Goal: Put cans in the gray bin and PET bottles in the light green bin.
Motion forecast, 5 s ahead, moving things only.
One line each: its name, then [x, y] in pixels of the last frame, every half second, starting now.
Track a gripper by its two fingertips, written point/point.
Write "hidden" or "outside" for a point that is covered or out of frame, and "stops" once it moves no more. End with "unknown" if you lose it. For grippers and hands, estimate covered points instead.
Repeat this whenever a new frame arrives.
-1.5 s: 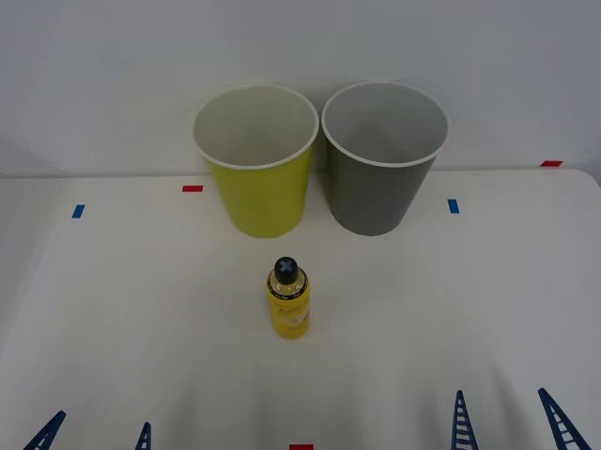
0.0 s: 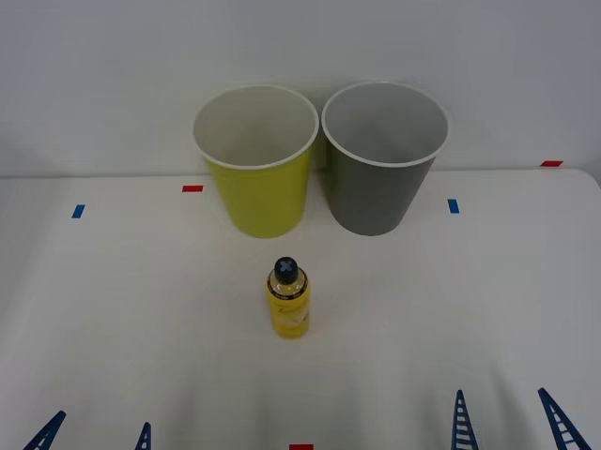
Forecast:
robot's left gripper: [144, 427]/[65, 416] [144, 427]/[65, 416] [144, 427]/[65, 416] [144, 427]/[65, 416] [144, 427]/[65, 416] [144, 427]/[65, 416] [144, 427]/[65, 416] [161, 426]/[87, 403] [200, 406]/[139, 363] [238, 376]/[186, 330] [258, 342]/[208, 298]

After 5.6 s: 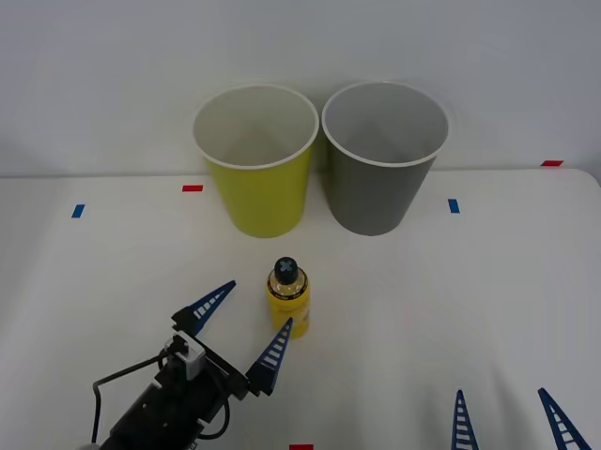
yellow PET bottle with black cap: [289, 300] [289, 300] [289, 300] [293, 305] [285, 288] [274, 264] [216, 211] [196, 137] [207, 73] [240, 56] [259, 64]
robot's left gripper: [288, 321]/[236, 286] [308, 309]/[256, 273] [334, 299]/[280, 266] [320, 289]/[300, 276] [314, 278]/[303, 270] [295, 250]/[282, 242] [237, 203]/[223, 196] [215, 125]/[199, 121] [228, 47]/[211, 44] [269, 39]/[254, 37] [279, 47]/[265, 44]

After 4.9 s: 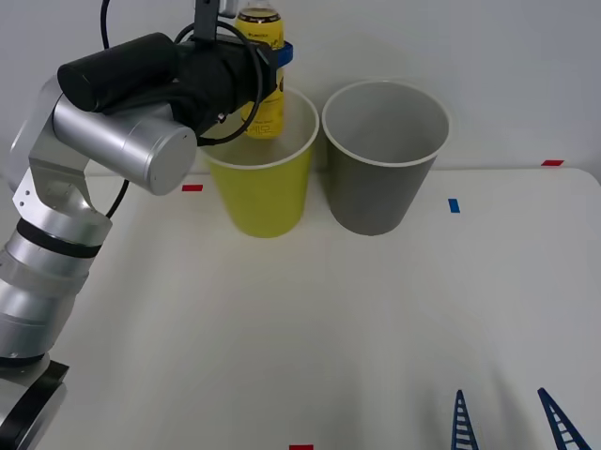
yellow PET bottle with black cap: [261, 65] [249, 60] [258, 58] [251, 146] [251, 179] stops
robot's left gripper: [280, 47]/[267, 44] [268, 38]/[253, 34] [280, 37]/[259, 33] [297, 25]/[231, 9] [253, 85]/[183, 65] [201, 174]/[128, 157] [182, 206]/[110, 194] [168, 276]/[100, 264] [165, 334]/[99, 320] [155, 381]/[84, 362] [154, 404]/[84, 381]

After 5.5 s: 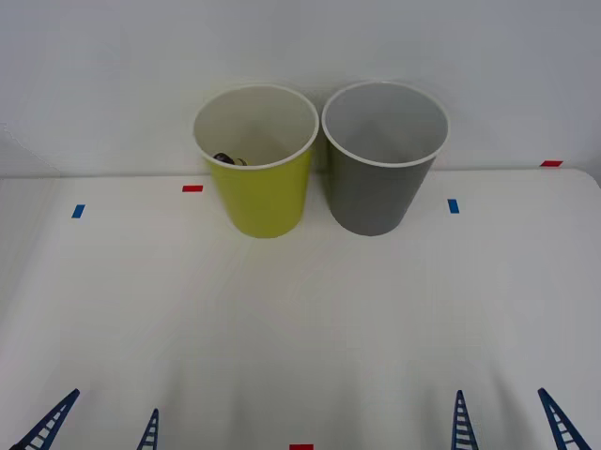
robot's left gripper: [152, 413]/[79, 395] [130, 420]/[55, 414] [134, 426]/[59, 420] stops

